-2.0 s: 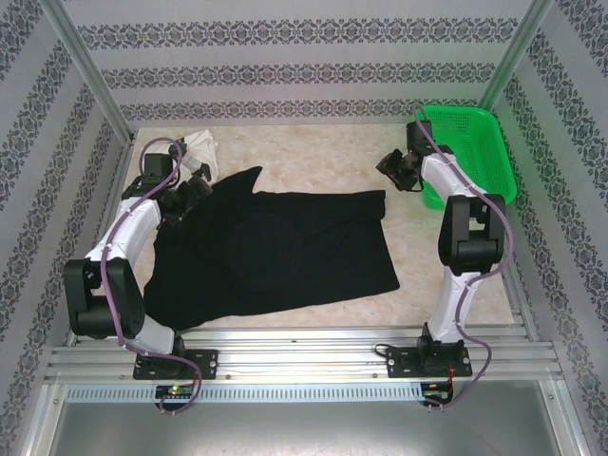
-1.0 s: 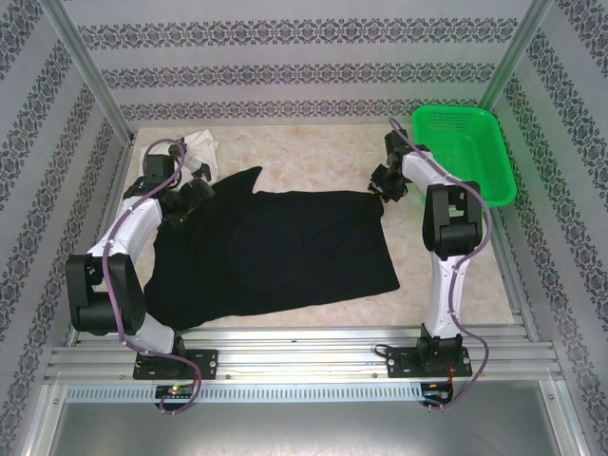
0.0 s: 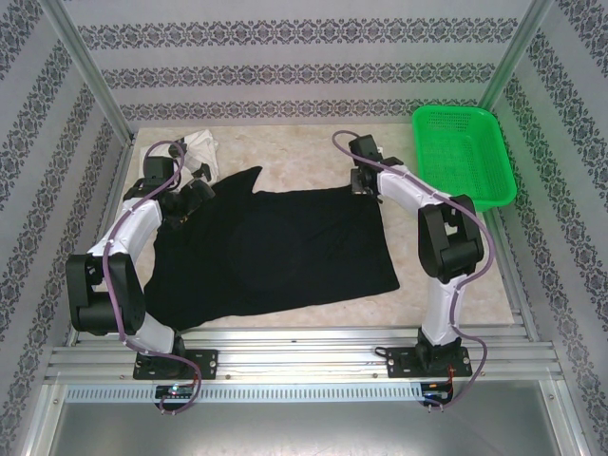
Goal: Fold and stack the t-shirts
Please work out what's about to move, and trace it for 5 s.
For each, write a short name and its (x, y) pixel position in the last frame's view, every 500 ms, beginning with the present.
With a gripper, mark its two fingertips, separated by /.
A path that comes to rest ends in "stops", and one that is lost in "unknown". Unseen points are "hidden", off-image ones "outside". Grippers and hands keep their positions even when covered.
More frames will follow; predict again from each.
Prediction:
robot's left gripper: (187, 215)/(208, 197) (187, 213)/(208, 195) (200, 176)/(223, 164) (209, 175)/(233, 166) (211, 174)/(235, 165) (219, 172)/(242, 165) (232, 179)/(245, 175) (230, 162)/(232, 161) (235, 165)/(238, 165) (246, 212)/(264, 206) (221, 173)/(242, 166)
robot's right gripper: (368, 184)/(372, 184) (383, 182)/(397, 187) (371, 188)/(383, 193) (374, 183)/(386, 187) (376, 189)/(384, 192) (379, 194)/(379, 194) (374, 199)/(374, 199) (376, 202)/(376, 202) (382, 201)/(383, 201) stops

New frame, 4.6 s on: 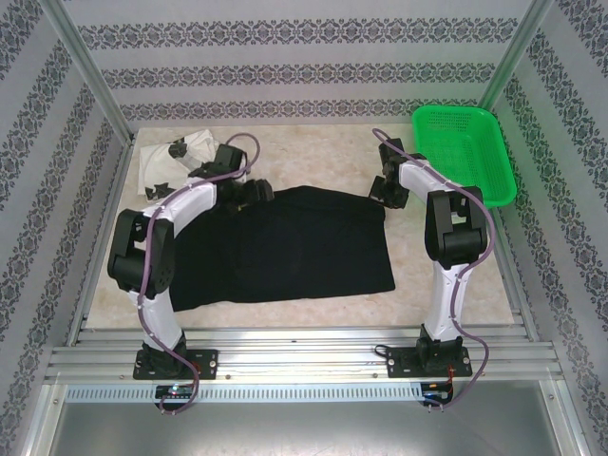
robot's left gripper: (247, 203)/(267, 196) (221, 185)/(241, 177) (219, 195)/(238, 189) (219, 196)/(236, 191) (225, 201)/(230, 199) (226, 188)/(226, 188) (212, 159)/(212, 159) (188, 145)/(188, 145) (168, 150)/(168, 150) (171, 153)/(171, 153) (161, 206)/(162, 206)
robot's right gripper: (383, 203)/(383, 203) (383, 204)/(383, 204) (383, 204)/(383, 204) (383, 205)/(383, 205) (383, 207)/(383, 207) (383, 207)/(383, 207) (383, 202)/(383, 202) (388, 190)/(388, 190) (388, 180)/(388, 181) (390, 178)/(390, 178) (391, 199)/(391, 199)

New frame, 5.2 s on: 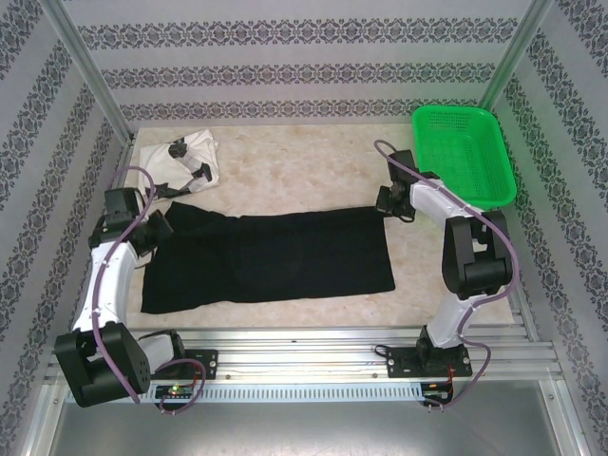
black t-shirt: (266, 256) (266, 258) (266, 258) (266, 258) (266, 258) (266, 258) (266, 258) (266, 257) (273, 249) (295, 246) (308, 238)
robot's left gripper: (163, 231)/(163, 230) (163, 249)/(163, 249) (162, 259)/(163, 259) (140, 252)/(160, 233) (147, 256)/(166, 236) (142, 259)/(160, 239) (152, 259)/(174, 238) (162, 251)/(177, 236) (184, 228)/(187, 226) (218, 196)/(222, 195) (229, 162)/(245, 154)
robot's right gripper: (389, 209)/(389, 209) (385, 230)/(385, 231) (385, 243)/(386, 243) (381, 231)/(397, 237) (375, 231)/(385, 235) (381, 257)/(387, 259) (384, 233)/(396, 238) (375, 232)/(381, 234) (391, 244)/(391, 244) (411, 272)/(411, 272) (406, 279)/(415, 286)

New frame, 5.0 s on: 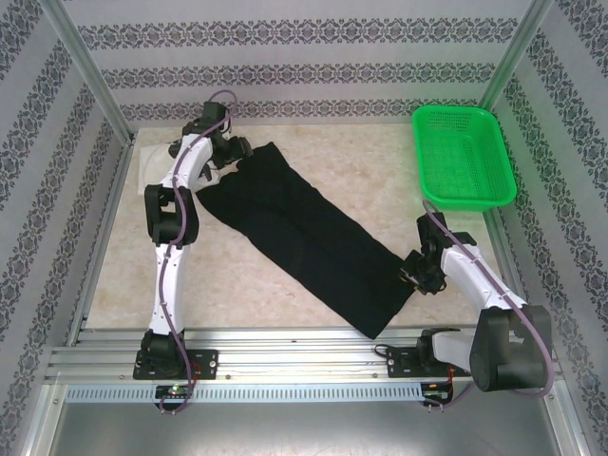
black t-shirt: (308, 238) (308, 238) (308, 238) (314, 220) (303, 225) stops
robot's left gripper: (229, 162)/(245, 155) (232, 156)/(252, 151) (234, 206)/(249, 202) (246, 174)/(261, 169) (252, 171)/(270, 165) (251, 146)/(272, 139) (283, 163)/(302, 163) (285, 167)/(300, 169) (291, 170)/(298, 171) (292, 171)/(295, 171) (288, 170)/(292, 170)
robot's right gripper: (406, 280)/(414, 286) (392, 241)/(412, 254) (357, 233)/(379, 243) (339, 245)/(359, 256) (312, 255)/(333, 268) (325, 199)/(343, 214) (335, 197)/(354, 210) (341, 214)/(360, 228) (347, 215)/(365, 229) stops

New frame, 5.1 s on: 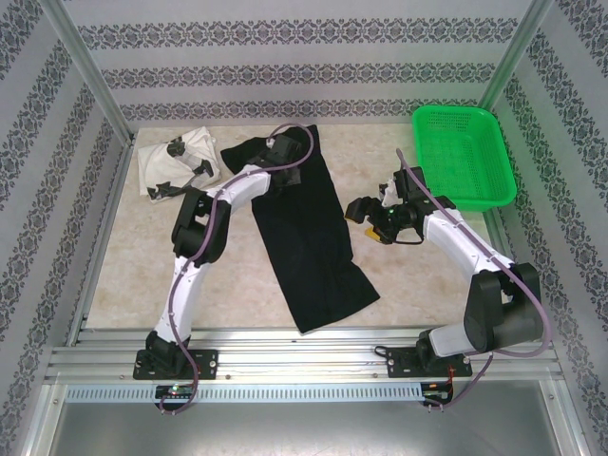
robot's left gripper: (284, 174)/(287, 174) (263, 189)/(269, 184) (242, 173)/(254, 162) (269, 151)/(284, 145) (277, 172)/(291, 168) (252, 181)/(266, 177) (235, 170)/(252, 164) (248, 169)/(265, 164) (255, 168)/(270, 164) (253, 162)/(259, 161) (241, 172)/(243, 172)
robot's right gripper: (346, 217)/(365, 232) (345, 217)/(363, 231) (344, 218)/(362, 233) (343, 218)/(361, 233) (343, 219)/(361, 234) (343, 222)/(361, 237) (341, 223)/(359, 238) (339, 231)/(359, 245) (339, 234)/(359, 247) stops

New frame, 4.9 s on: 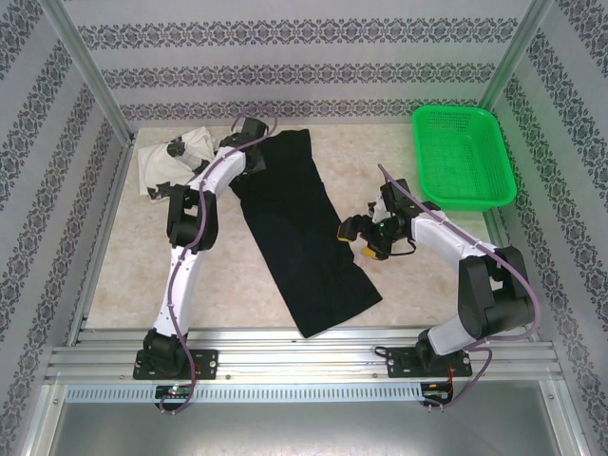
black t-shirt: (299, 232) (299, 232) (299, 232) (299, 231) (301, 223) (303, 216) stops
robot's left gripper: (243, 167)/(246, 166) (228, 149)/(232, 148) (268, 165)/(276, 163) (256, 178)/(264, 176) (270, 163)/(280, 160) (280, 154)/(298, 143) (260, 156)/(284, 140) (261, 296)/(284, 287) (271, 301)/(289, 290) (277, 306)/(292, 296) (278, 313)/(289, 305)
robot's right gripper: (340, 238)/(360, 252) (340, 237)/(361, 250) (340, 236)/(360, 249) (332, 246)/(353, 261) (334, 263)/(353, 281) (333, 266)/(354, 284) (349, 275)/(373, 289) (351, 287)/(372, 298) (351, 293)/(370, 302) (349, 297)/(367, 305) (349, 302)/(366, 309)

